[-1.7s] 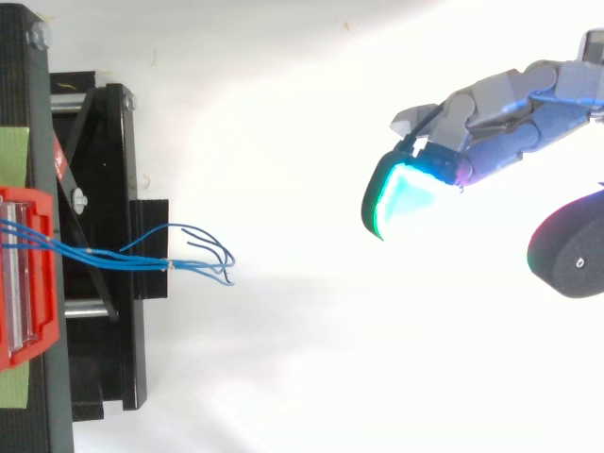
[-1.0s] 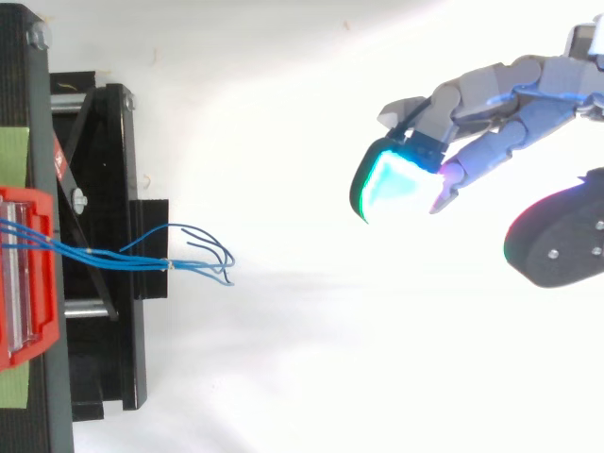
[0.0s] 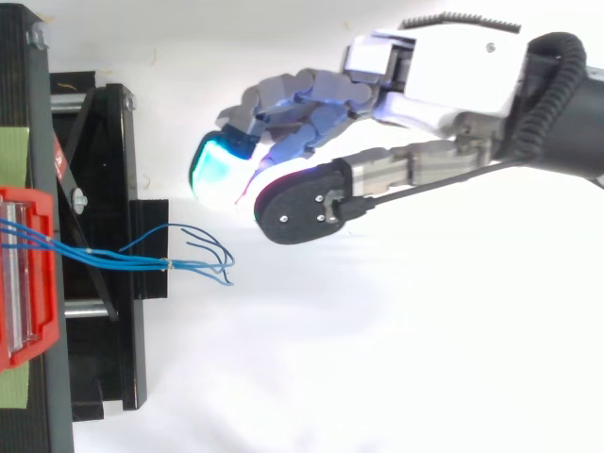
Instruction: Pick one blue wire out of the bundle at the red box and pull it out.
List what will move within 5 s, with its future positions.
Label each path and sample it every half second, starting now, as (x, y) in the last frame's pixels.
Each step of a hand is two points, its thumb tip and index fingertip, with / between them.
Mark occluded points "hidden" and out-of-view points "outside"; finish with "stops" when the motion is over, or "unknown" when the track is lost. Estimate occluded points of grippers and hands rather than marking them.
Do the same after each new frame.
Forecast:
blue wire: (138, 259) (138, 259) (138, 259) (138, 259) (138, 259) (138, 259) (138, 259) (136, 247) stops
blue wire: (143, 263) (143, 263) (143, 263) (143, 263) (143, 263) (143, 263) (143, 263) (143, 252) stops
blue wire: (130, 267) (130, 267) (130, 267) (130, 267) (130, 267) (130, 267) (130, 267) (130, 255) stops
five-fingered robot hand: (253, 215)/(199, 201) (197, 271)/(158, 250) (141, 327)/(117, 299) (160, 314)/(141, 294) (163, 312)/(146, 299) (161, 312)/(147, 308) (149, 315)/(138, 319) (174, 306)/(159, 295) (176, 294)/(159, 281) (173, 279)/(157, 268) (171, 267)/(155, 257)

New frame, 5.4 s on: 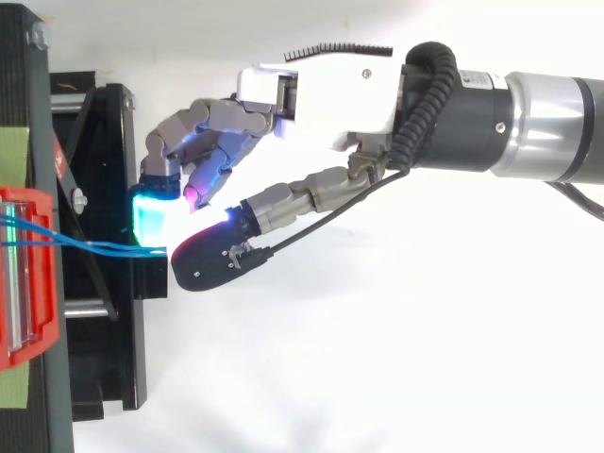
blue wire: (136, 248) (136, 255) (136, 256) (136, 260) (137, 262) (144, 265) stops
blue wire: (143, 253) (143, 260) (143, 260) (143, 265) (145, 270) (151, 277) (153, 280) (153, 282) stops
blue wire: (130, 255) (130, 261) (130, 262) (130, 266) (132, 272) (140, 280) (142, 287) (142, 290) stops
five-fingered robot hand: (170, 265)/(154, 254) (169, 285)/(154, 270) (159, 289)/(146, 277) (157, 292)/(147, 284) (163, 296)/(154, 290) (188, 306)/(184, 298) (196, 318)/(194, 305) (197, 325)/(194, 308) (200, 329)/(196, 312) (205, 343)/(199, 313) (215, 345)/(200, 314)

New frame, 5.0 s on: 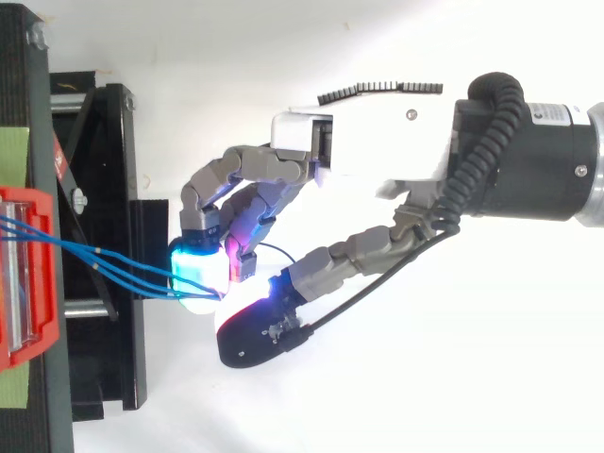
blue wire: (153, 287) (153, 290) (153, 290) (154, 293) (155, 297) (156, 299) stops
five-fingered robot hand: (215, 345)/(200, 314) (206, 353)/(193, 317) (193, 331)/(192, 316) (199, 333)/(198, 317) (204, 334)/(203, 317) (217, 343)/(207, 318) (226, 349)/(209, 318) (211, 340)/(205, 317) (211, 339)/(204, 316) (202, 328)/(202, 310) (207, 334)/(204, 314)

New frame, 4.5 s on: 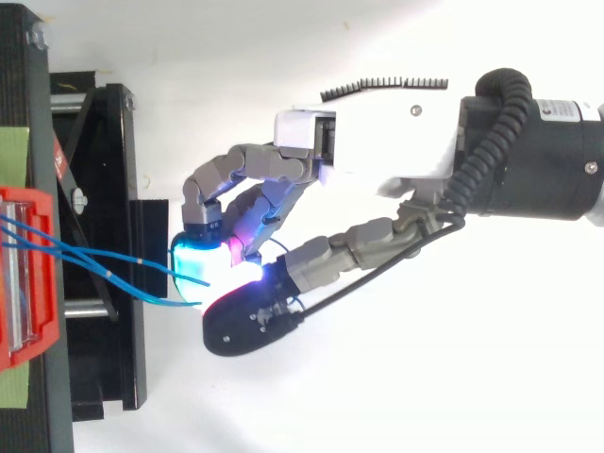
blue wire: (155, 265) (155, 269) (155, 274) (157, 271) (159, 268) (162, 206) (164, 206) (161, 209) stops
blue wire: (157, 300) (157, 303) (157, 306) (158, 301) (159, 295) (136, 282) (138, 283) (135, 295) (132, 304) stops
blue wire: (138, 297) (135, 302) (132, 307) (131, 307) (130, 307) (125, 281) (125, 281) (121, 293) (119, 303) stops
five-fingered robot hand: (202, 328)/(202, 310) (207, 334)/(204, 314) (211, 339)/(206, 317) (216, 334)/(211, 312) (220, 328)/(217, 308) (236, 252)/(245, 226) (240, 255)/(250, 228) (233, 260)/(242, 230) (227, 263)/(236, 232) stops

